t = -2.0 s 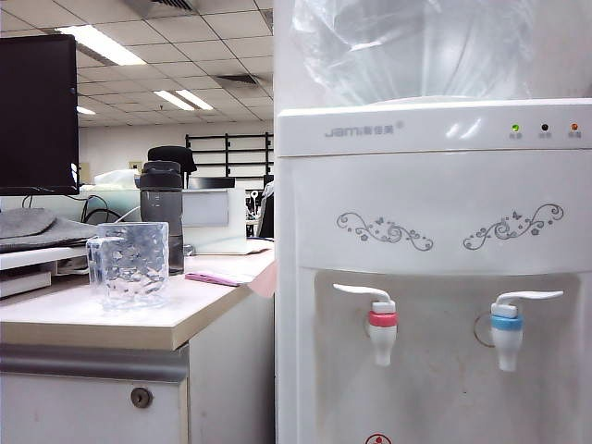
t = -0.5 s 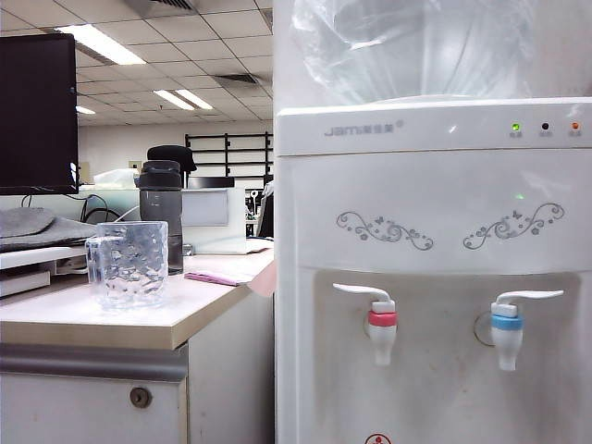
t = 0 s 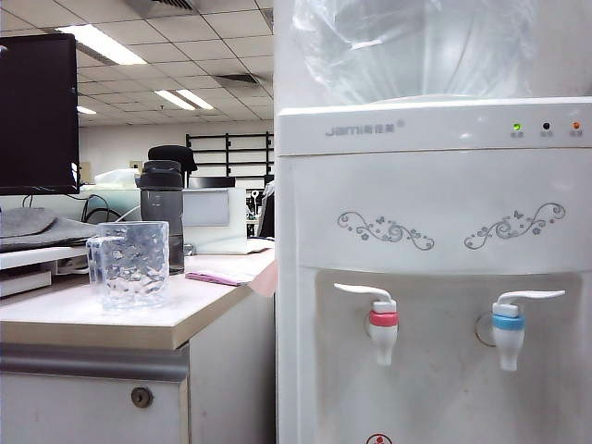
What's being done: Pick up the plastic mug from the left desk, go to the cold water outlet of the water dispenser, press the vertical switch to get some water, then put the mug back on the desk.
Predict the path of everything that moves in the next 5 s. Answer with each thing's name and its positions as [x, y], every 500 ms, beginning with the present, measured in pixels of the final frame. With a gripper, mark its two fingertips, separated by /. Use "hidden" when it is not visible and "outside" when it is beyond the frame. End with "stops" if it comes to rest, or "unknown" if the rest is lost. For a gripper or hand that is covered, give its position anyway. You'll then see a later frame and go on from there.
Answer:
clear textured plastic mug: [130, 265] [130, 265] [129, 265] [123, 265] [118, 265] [118, 265] [114, 265] [118, 265] [125, 265] [120, 265] [130, 265]
robot's left gripper: outside/[2, 56] [40, 219]/[94, 206] [37, 251]/[108, 238] [21, 257]/[96, 250] [5, 262]/[81, 255] [8, 277]/[84, 272] outside/[74, 270] [15, 283]/[86, 280] [23, 276]/[92, 272] [14, 274]/[84, 271] [35, 259]/[97, 259]

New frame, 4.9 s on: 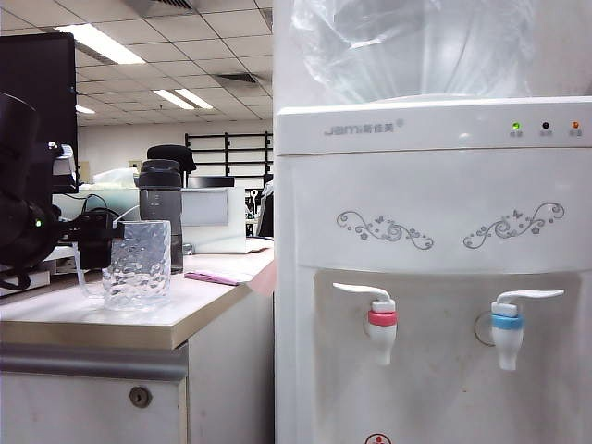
clear textured plastic mug: [130, 265] [130, 265] [131, 265] [125, 265] [125, 206] [226, 165] [335, 169] [385, 292] [435, 322] [467, 338] [473, 346]
robot's left gripper: [33, 257]/[99, 257] [39, 270]/[94, 270] [53, 268]/[97, 267] [77, 269]/[82, 269] [89, 236]/[92, 236] [213, 131]/[216, 130] [304, 186]/[308, 186] [338, 277]/[343, 277] [352, 311]/[357, 311] [415, 323]/[420, 324] [415, 323]/[420, 323]

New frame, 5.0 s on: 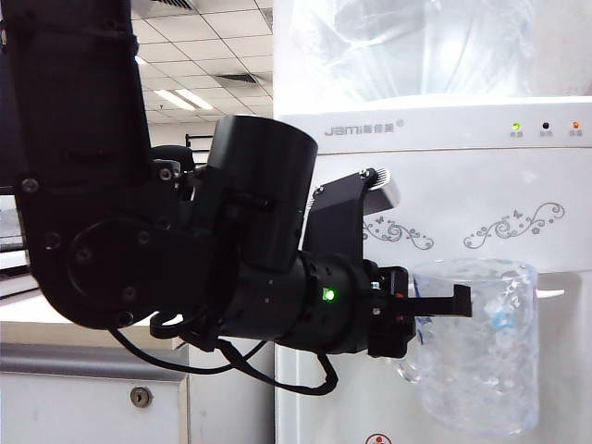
clear textured plastic mug: [473, 346] [471, 370] [490, 392] [505, 412] [509, 433] [535, 421] [545, 422] stops
robot's left gripper: [415, 323]/[420, 323] [412, 338]/[417, 339] [423, 379]/[428, 380] [445, 379]/[450, 380] [450, 418]/[455, 419] [444, 406]/[449, 407] [457, 408]/[462, 408] [447, 409]/[453, 410] [443, 407]/[448, 408] stops

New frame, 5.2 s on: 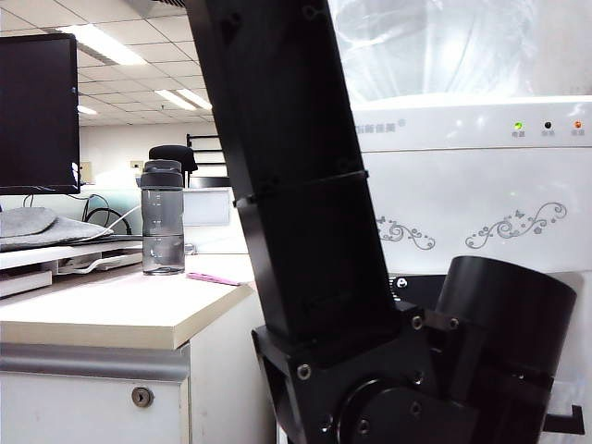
robot's right gripper: outside outside outside outside outside outside [577, 207]/[577, 207] [547, 226]/[547, 226] [533, 263]/[533, 263] [545, 283]/[545, 283] [554, 283]/[554, 283]

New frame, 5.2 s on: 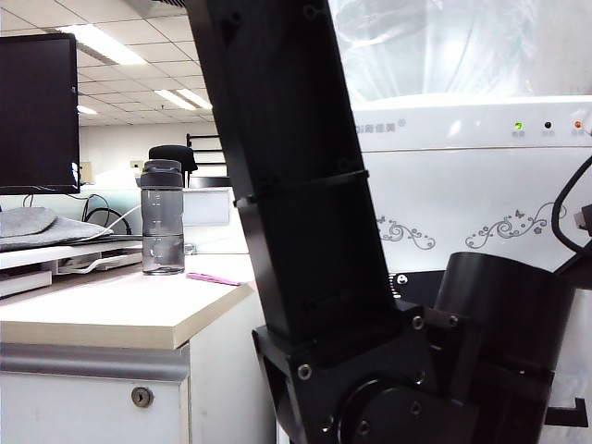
robot's right gripper: [555, 281]/[555, 281] [556, 283]/[556, 283] [550, 284]/[550, 284] [545, 293]/[545, 293] [541, 298]/[541, 298] [541, 301]/[541, 301] [542, 307]/[542, 307] [542, 307]/[542, 307] [542, 308]/[542, 308] [541, 309]/[541, 309] [540, 313]/[540, 313]

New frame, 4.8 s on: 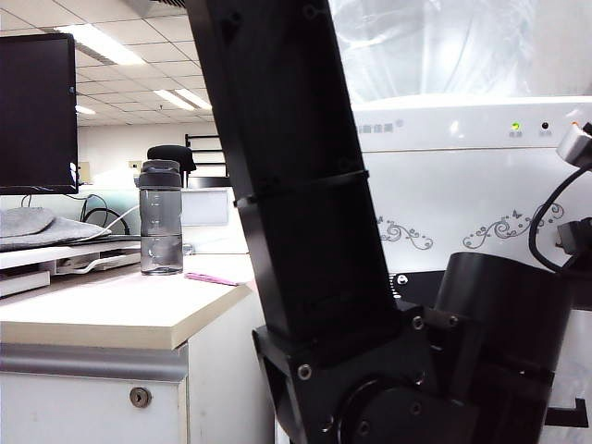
robot's right gripper: [540, 312]/[540, 312] [539, 313]/[539, 313] [546, 333]/[546, 333] [555, 353]/[555, 353] [555, 315]/[555, 315] [564, 271]/[564, 271] [564, 268]/[564, 268] [550, 290]/[550, 290] [547, 296]/[547, 296] [549, 303]/[549, 303] [549, 305]/[549, 305]

